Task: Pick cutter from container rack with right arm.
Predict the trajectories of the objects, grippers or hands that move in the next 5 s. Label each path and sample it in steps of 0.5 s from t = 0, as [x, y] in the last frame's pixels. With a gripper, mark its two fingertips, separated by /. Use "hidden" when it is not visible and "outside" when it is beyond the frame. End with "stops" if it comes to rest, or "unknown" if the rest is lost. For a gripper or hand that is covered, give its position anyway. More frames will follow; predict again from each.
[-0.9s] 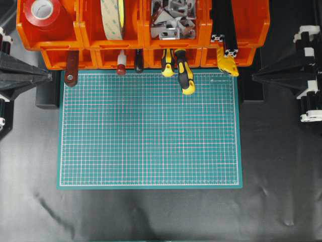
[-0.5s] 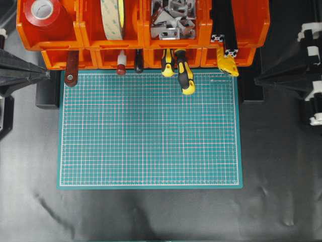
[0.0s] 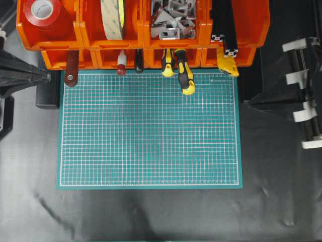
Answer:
yellow utility cutter: [225, 55] [225, 55] [225, 55] [225, 55] [225, 55] [225, 59] [225, 83] [224, 134] [188, 136] [152, 137] [147, 131]
robot's left gripper: [50, 75]/[50, 79] [50, 73]/[50, 77] [54, 74]/[53, 78] [56, 75]/[56, 79] [56, 76]/[56, 80] [56, 76]/[56, 80] [55, 76]/[55, 79] [45, 72]/[44, 76] [41, 72]/[41, 76] stops
robot's right gripper: [249, 114]/[247, 106] [243, 104]/[244, 97] [242, 110]/[244, 83] [233, 106]/[236, 73] [219, 97]/[221, 64] [219, 92]/[220, 76] [224, 107]/[226, 91] [223, 177]/[224, 159] [184, 195]/[178, 182] [163, 165]/[154, 157] [157, 158]/[149, 149]

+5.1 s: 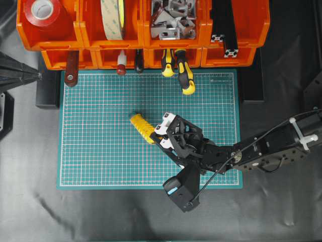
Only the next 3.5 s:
yellow utility cutter: [146, 131] [151, 135] [156, 135] stops
robot's left gripper: [42, 74]/[41, 77] [42, 74]/[42, 78] [43, 77]/[43, 81] [43, 85]/[42, 89] [42, 86]/[41, 90] [36, 84]/[35, 88] stops
robot's right gripper: [159, 159]/[150, 150] [169, 171]/[157, 158] [176, 182]/[161, 155] [186, 164]/[180, 123] [261, 136]/[252, 93] [279, 129]/[269, 88] [283, 128]/[272, 86] [284, 127]/[274, 85]

